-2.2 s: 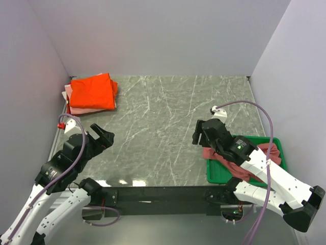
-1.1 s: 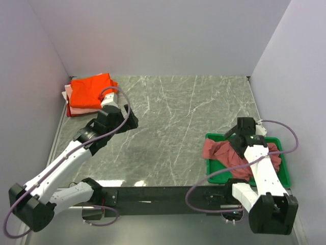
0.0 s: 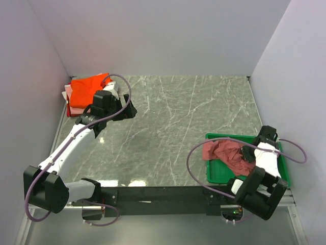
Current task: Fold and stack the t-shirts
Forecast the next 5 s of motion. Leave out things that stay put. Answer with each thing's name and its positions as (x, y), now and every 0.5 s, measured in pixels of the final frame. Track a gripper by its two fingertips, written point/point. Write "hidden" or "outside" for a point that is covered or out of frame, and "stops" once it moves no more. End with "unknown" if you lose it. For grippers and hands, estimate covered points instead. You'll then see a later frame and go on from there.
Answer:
dusty red t-shirt: (238, 157) (229, 140) (201, 113) (181, 117) (161, 122) (152, 124) (152, 124) (153, 121) (157, 120) (160, 122) (160, 124)
robot's left gripper: (120, 113)/(136, 110) (119, 114)/(135, 111) (118, 114)/(134, 110) (109, 115)/(126, 110) (110, 127)/(126, 121) (116, 141)/(132, 136) (125, 145)/(137, 141) (132, 138)/(132, 138) (115, 104)/(115, 104) (118, 109)/(130, 108) (111, 133)/(124, 131)
robot's right gripper: (241, 156)/(242, 156) (251, 126)/(251, 127) (193, 86)/(195, 87) (173, 96)/(183, 99) (174, 130)/(183, 132) (165, 139)/(173, 139) (168, 140)/(175, 140) (175, 138)/(175, 138) (191, 116)/(191, 116) (204, 115)/(210, 117) (195, 124)/(202, 126)

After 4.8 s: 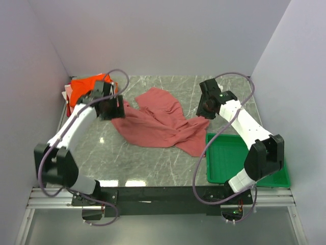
dusty red t-shirt: (160, 124) (160, 124) (157, 124) (153, 125) (152, 125) (152, 126) (152, 126) (152, 125) (151, 121) (155, 120) (155, 120)
robot's left gripper: (112, 119)/(125, 117) (116, 131)/(128, 128) (124, 128)/(124, 128) (105, 120)/(105, 120) (111, 112)/(111, 112) (114, 112)/(114, 112) (114, 116)/(114, 116) (110, 118)/(110, 118) (98, 113)/(98, 113) (111, 116)/(123, 115) (110, 138)/(117, 136)
robot's right gripper: (198, 116)/(205, 118) (196, 129)/(203, 131) (193, 133)/(199, 134) (182, 135)/(187, 136) (179, 136)/(185, 137) (182, 162)/(188, 162) (182, 165)/(188, 166) (186, 163)/(186, 163) (203, 133)/(203, 133) (209, 127)/(209, 127) (207, 128)/(207, 128)

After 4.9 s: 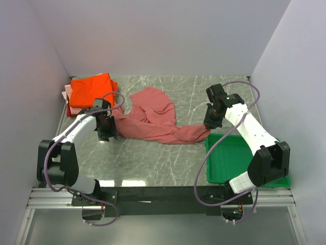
dusty red t-shirt: (155, 120) (155, 120) (155, 120) (155, 120) (155, 120) (155, 120) (155, 120) (155, 120) (154, 120) (152, 113) (149, 103)
robot's left gripper: (109, 140)/(116, 138) (113, 129)/(119, 127) (116, 118)/(121, 116) (111, 123)/(115, 121) (116, 119)/(120, 118) (115, 119)/(118, 116) (117, 116)/(120, 113) (119, 113)/(122, 110) (116, 112)/(116, 112) (93, 110)/(93, 110) (76, 68)/(76, 68)
robot's right gripper: (207, 128)/(207, 128) (207, 129)/(207, 129) (207, 131)/(207, 131) (207, 131)/(207, 131) (207, 131)/(207, 131) (206, 131)/(206, 131) (205, 131)/(205, 131) (204, 130)/(204, 130) (203, 125)/(203, 125) (202, 110)/(202, 110) (207, 71)/(207, 71)

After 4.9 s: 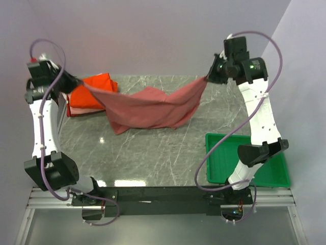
dusty red t-shirt: (149, 106) (146, 92) (155, 97) (156, 119) (150, 98) (146, 92) (146, 129) (151, 138) (150, 144) stops
robot's left gripper: (81, 81)/(81, 81) (67, 50)/(67, 50) (42, 45)/(42, 45) (83, 62)/(83, 62) (71, 51)/(71, 51) (3, 61)/(3, 61) (31, 64)/(31, 64) (95, 93)/(104, 87) (94, 97)/(105, 90) (106, 133)/(116, 126) (107, 131)/(116, 124)
robot's right gripper: (206, 79)/(206, 79) (224, 53)/(224, 53) (260, 44)/(260, 44) (218, 46)/(218, 46) (223, 45)/(223, 45) (274, 46)/(274, 46) (258, 39)/(258, 39) (195, 67)/(200, 69) (187, 84)/(200, 89) (173, 121)/(186, 124) (175, 128)/(188, 131)

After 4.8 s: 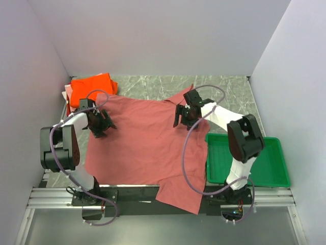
dusty red t-shirt: (150, 144) (151, 139) (151, 133) (151, 132) (151, 132) (151, 132) (151, 129) (151, 124) stops
robot's left gripper: (106, 135)/(116, 127) (107, 125)/(117, 118) (108, 114)/(117, 108) (108, 108)/(117, 101) (106, 123)/(116, 116) (105, 133)/(116, 127) (106, 128)/(116, 122) (107, 118)/(117, 112) (81, 124)/(91, 116) (82, 139)/(87, 134) (82, 141)/(87, 136)
robot's right gripper: (174, 126)/(187, 129) (177, 120)/(189, 125) (176, 107)/(187, 111) (174, 100)/(186, 104) (171, 118)/(183, 121) (174, 128)/(187, 131) (174, 126)/(187, 129) (174, 115)/(185, 119) (173, 115)/(185, 119) (178, 113)/(190, 117) (179, 117)/(191, 121)

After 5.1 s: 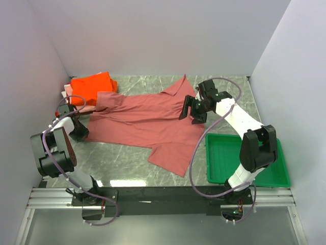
robot's right gripper: (179, 119)/(191, 123) (176, 140)/(190, 143) (178, 159)/(191, 162) (179, 170)/(187, 171) (178, 174)/(183, 175) (180, 176)/(180, 176) stops

